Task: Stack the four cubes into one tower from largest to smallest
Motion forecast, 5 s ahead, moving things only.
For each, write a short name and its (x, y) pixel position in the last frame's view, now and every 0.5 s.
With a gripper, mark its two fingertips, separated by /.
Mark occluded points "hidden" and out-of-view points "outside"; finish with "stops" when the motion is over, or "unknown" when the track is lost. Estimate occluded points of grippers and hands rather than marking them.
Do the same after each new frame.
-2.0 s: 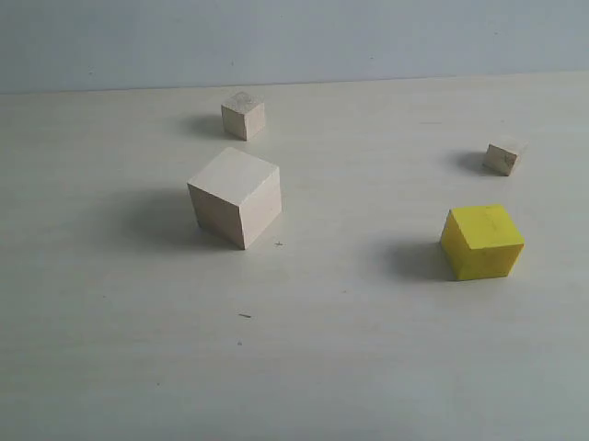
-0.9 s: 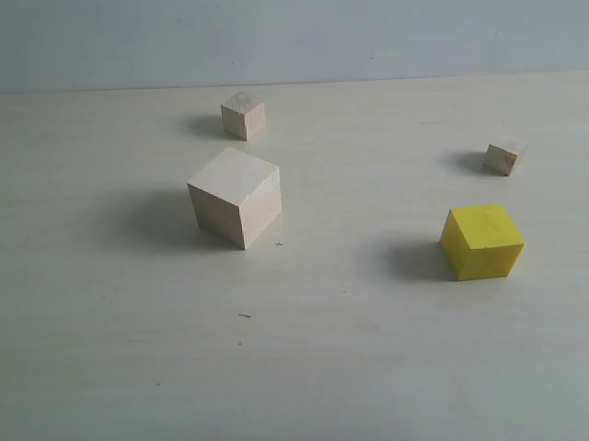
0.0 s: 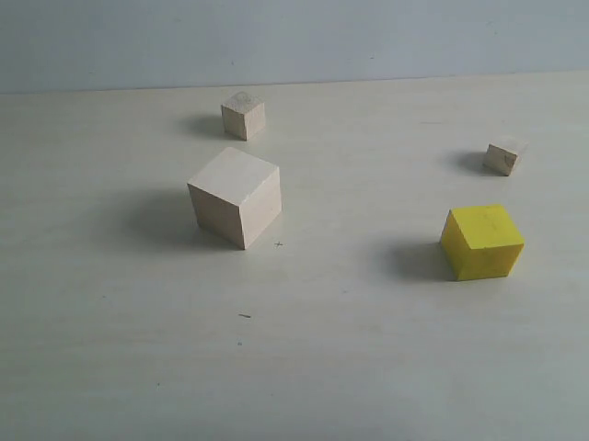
robot's left gripper: outside outside outside outside (55, 135)/(105, 150) (144, 161)/(215, 195) (183, 158)/(251, 193) (203, 161)/(269, 193) (202, 186)/(266, 217) (199, 197)/(259, 211) (200, 197)/(270, 193)

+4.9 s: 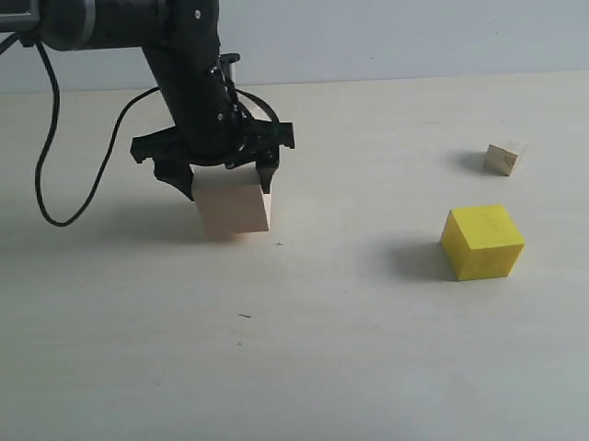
large wooden cube: (232, 190) (233, 201) (251, 215) (263, 220) stops
robot's left gripper: (201, 197)/(269, 192) (195, 207)/(266, 201) (220, 231)/(292, 226) (232, 233)/(303, 227) (231, 233)/(304, 227) (224, 224)/(307, 220) (214, 159)/(304, 161) (226, 61)/(230, 61) outside outside outside

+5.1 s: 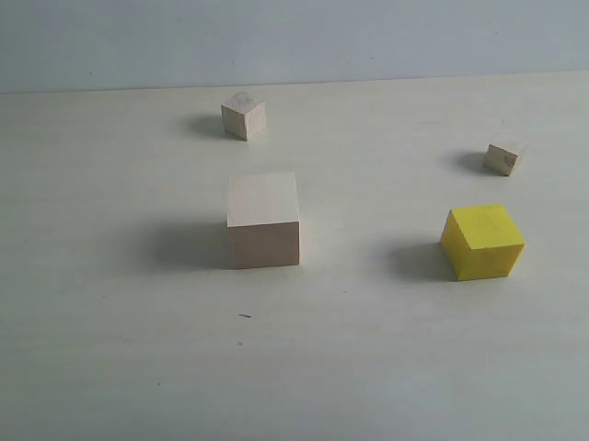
robot's right gripper: outside outside outside outside outside (569, 144)/outside (492, 185)/(584, 170) (460, 239)/(543, 225) (450, 254)/(530, 242) (438, 246)/(513, 237) (437, 243)/(507, 235)

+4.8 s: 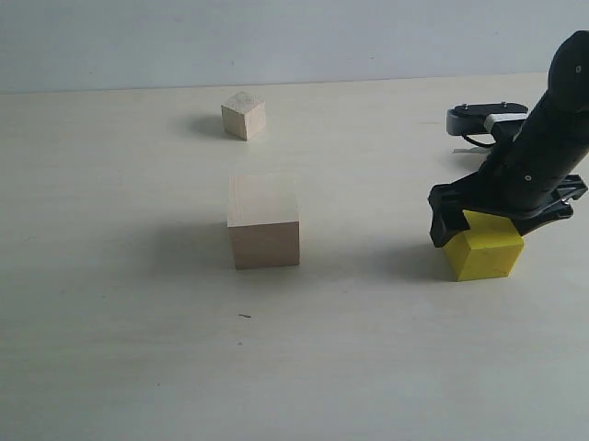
yellow cube: (481, 242) (481, 242) (484, 241) (488, 232) (477, 197) (418, 152) (333, 141) (281, 155) (262, 166) (259, 175) (261, 174)
robot's right gripper: (436, 243)/(508, 235) (443, 246)/(513, 237) (447, 246)/(512, 238) (455, 245)/(506, 240) (460, 200)/(514, 195) (383, 150)/(437, 139) (300, 151)/(357, 136) (245, 163)/(305, 152) (223, 179)/(282, 172) (228, 179)/(287, 174) (230, 177)/(289, 173)

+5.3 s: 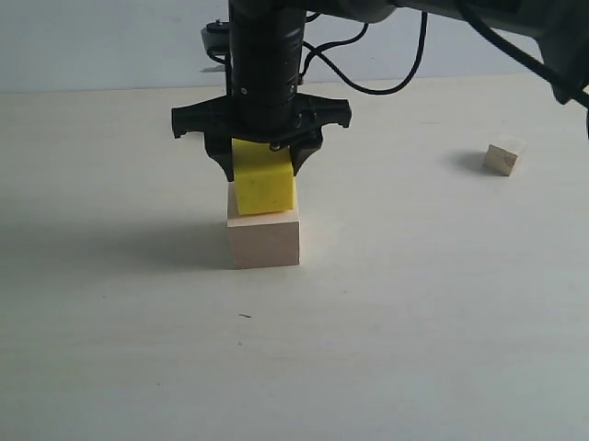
robot's left gripper: outside outside outside outside outside outside outside (77, 175)/(78, 176) (124, 69)/(125, 69) (181, 97)/(182, 97) (193, 88)/(210, 91)
robot's right gripper: (232, 178)/(290, 174) (228, 184)/(287, 181) (228, 184)/(287, 181) (216, 167)/(308, 158) (232, 66)/(335, 46) outside outside outside outside outside outside

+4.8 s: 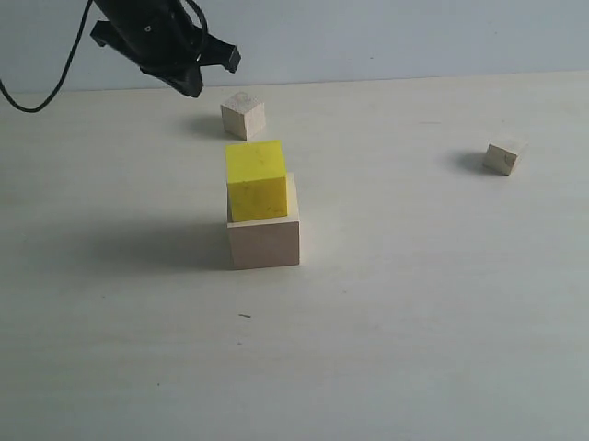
small wooden cube: (243, 116) (243, 116) (243, 116) (243, 116) (243, 116) (243, 116) (246, 116) (247, 115) (236, 62) (182, 4) hidden
robot's left gripper: (196, 92)/(202, 94) (188, 90)/(232, 95) (200, 84)/(252, 87) (214, 82)/(262, 89) (226, 94)/(270, 100) (226, 92)/(269, 100) (230, 105)/(268, 114) (235, 106)/(264, 112) (220, 55)/(254, 58) outside outside

